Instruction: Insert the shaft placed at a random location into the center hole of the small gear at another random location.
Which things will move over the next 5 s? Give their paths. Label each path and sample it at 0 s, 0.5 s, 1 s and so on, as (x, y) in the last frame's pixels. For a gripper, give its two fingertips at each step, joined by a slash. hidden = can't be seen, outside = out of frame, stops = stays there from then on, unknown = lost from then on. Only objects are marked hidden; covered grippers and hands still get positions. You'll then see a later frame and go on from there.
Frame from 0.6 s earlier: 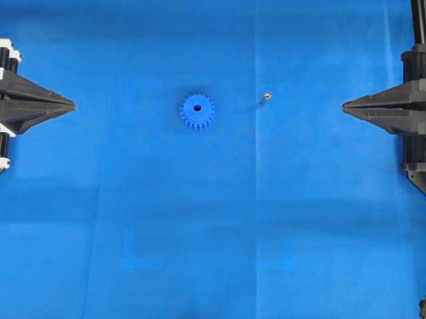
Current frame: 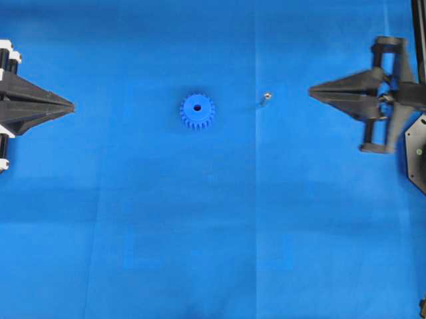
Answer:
small metal shaft: (266, 99) (266, 99) (266, 99) (265, 100) (262, 100) (256, 98) (241, 95) (205, 95) (198, 98) stops
robot's right gripper: (312, 95)/(313, 88) (267, 104)/(277, 68) (259, 110)/(271, 79) (262, 98)/(265, 92) (260, 101)/(261, 97) (256, 96)/(257, 91) (233, 94)/(234, 89) (194, 95)/(196, 90) (190, 98)/(191, 94) stops

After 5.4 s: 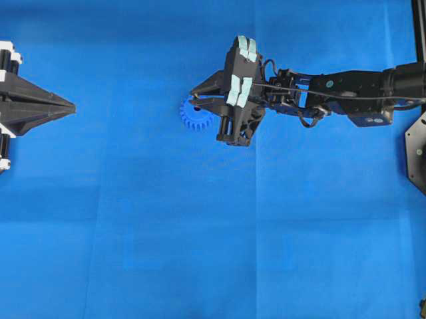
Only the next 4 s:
small metal shaft: (196, 98) (196, 104) stops
robot's left gripper: (69, 104)/(68, 108) (69, 103)/(68, 108) (69, 103)/(68, 108) (69, 103)/(68, 108) (69, 104)/(68, 108) (69, 104)/(68, 108) (67, 103)/(66, 107) (53, 102)/(52, 106) (54, 102)/(53, 107)
robot's right gripper: (188, 97)/(189, 93) (188, 104)/(190, 100) (189, 107)/(190, 103) (189, 108)/(191, 102) (184, 125)/(195, 88) (185, 120)/(196, 81) (188, 118)/(198, 77) (227, 125)/(236, 85) (269, 125)/(277, 84)

